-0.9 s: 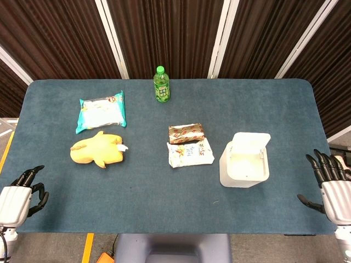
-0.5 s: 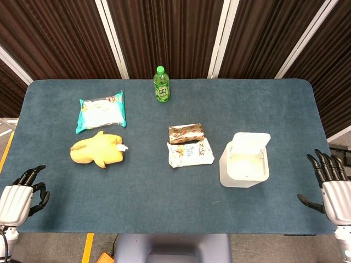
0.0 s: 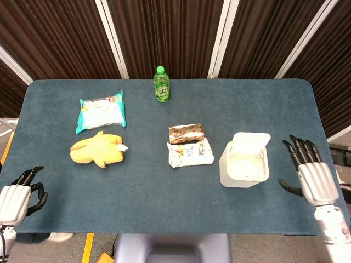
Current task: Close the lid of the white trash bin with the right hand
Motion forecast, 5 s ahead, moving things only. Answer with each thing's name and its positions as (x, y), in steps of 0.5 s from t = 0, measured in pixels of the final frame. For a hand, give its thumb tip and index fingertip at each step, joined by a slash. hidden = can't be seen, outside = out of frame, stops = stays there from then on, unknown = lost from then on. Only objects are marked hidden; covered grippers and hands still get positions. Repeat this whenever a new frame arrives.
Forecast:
white trash bin lid: (251, 143) (251, 143) (251, 143) (251, 143) (251, 143) (252, 145) (250, 156) (248, 160) stops
right robot hand: (279, 180)/(284, 141) (264, 158)/(263, 122) (261, 143)/(254, 117) (256, 148)/(248, 123) (253, 152)/(244, 129) (255, 160)/(245, 138) (256, 180)/(243, 160) (259, 189)/(247, 167) (259, 188)/(247, 166) (262, 181)/(249, 158) (287, 187)/(288, 150)

